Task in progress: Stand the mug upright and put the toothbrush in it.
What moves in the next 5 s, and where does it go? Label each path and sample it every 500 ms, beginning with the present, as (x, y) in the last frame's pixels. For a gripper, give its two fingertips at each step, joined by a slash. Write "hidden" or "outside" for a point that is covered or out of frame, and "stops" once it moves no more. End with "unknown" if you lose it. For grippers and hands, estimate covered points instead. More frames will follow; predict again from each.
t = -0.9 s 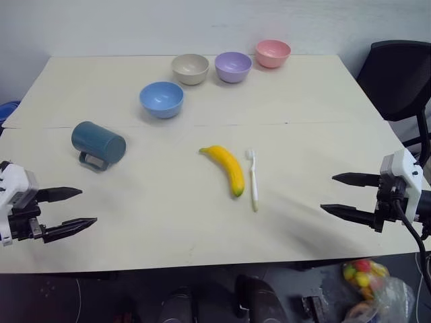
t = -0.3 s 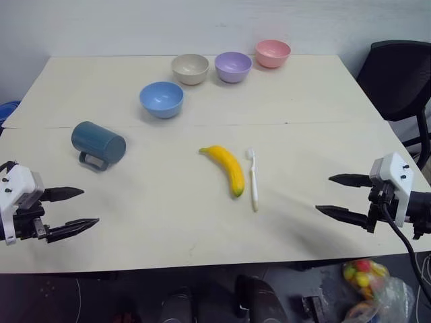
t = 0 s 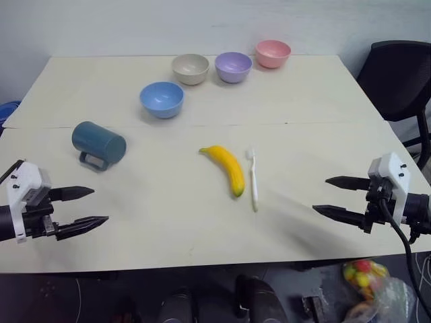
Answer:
yellow banana: (228, 166) (226, 166) (220, 164) (244, 168) (357, 181) (376, 190) (379, 196) (378, 199) stops
teal mug: (98, 145) (95, 145) (88, 148) (91, 147) (93, 146) (96, 145) (101, 142) (106, 141) (106, 141) (109, 140) (112, 139)
left gripper: (95, 191)/(109, 217) (156, 164)/(167, 199) (142, 166)/(155, 198) (150, 162)/(162, 195) (172, 158)/(182, 191) (161, 154)/(175, 180) (98, 159)/(123, 155) (102, 154)/(110, 159) (99, 151)/(107, 161) (98, 150)/(104, 158) (105, 145)/(107, 153)
right gripper: (325, 181)/(312, 207) (245, 152)/(225, 172) (232, 162)/(213, 176) (252, 165)/(239, 175) (365, 175)/(349, 187) (362, 169)/(342, 187) (261, 148)/(252, 184) (244, 149)/(238, 187) (248, 147)/(237, 183) (250, 138)/(236, 175) (254, 134)/(239, 171)

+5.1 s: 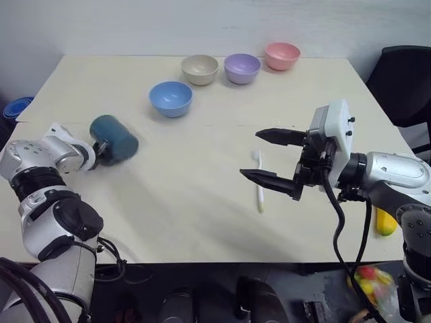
yellow banana: (380, 200) (379, 198) (378, 196) (379, 196) (375, 192) (374, 192) (365, 188) (365, 188) (360, 184) (356, 182) (358, 184)
teal mug: (113, 139) (158, 145) (214, 153) (201, 167) (197, 167) (195, 168) (187, 170) (184, 170) (179, 171) stops
white toothbrush: (260, 181) (259, 181) (258, 181) (259, 181) (254, 180) (253, 180) (252, 179) (234, 86) (195, 101) (160, 117) (168, 141)
left gripper: (107, 143)/(108, 151) (146, 139)/(147, 145) (194, 134)/(196, 138) (176, 152)/(186, 166) (162, 172)/(176, 197) (144, 164)/(148, 203) (150, 155)/(154, 194) (128, 133)/(137, 168) (122, 133)/(132, 166) (116, 131)/(127, 165) (117, 128)/(129, 161)
right gripper: (255, 134)/(239, 171) (270, 144)/(251, 171) (287, 153)/(263, 169) (287, 162)/(264, 177) (279, 162)/(254, 172) (262, 163)/(240, 171) (251, 170)/(244, 174) (234, 77)/(226, 79) (191, 92)/(184, 96) (155, 107)/(147, 112) (186, 99)/(166, 111)

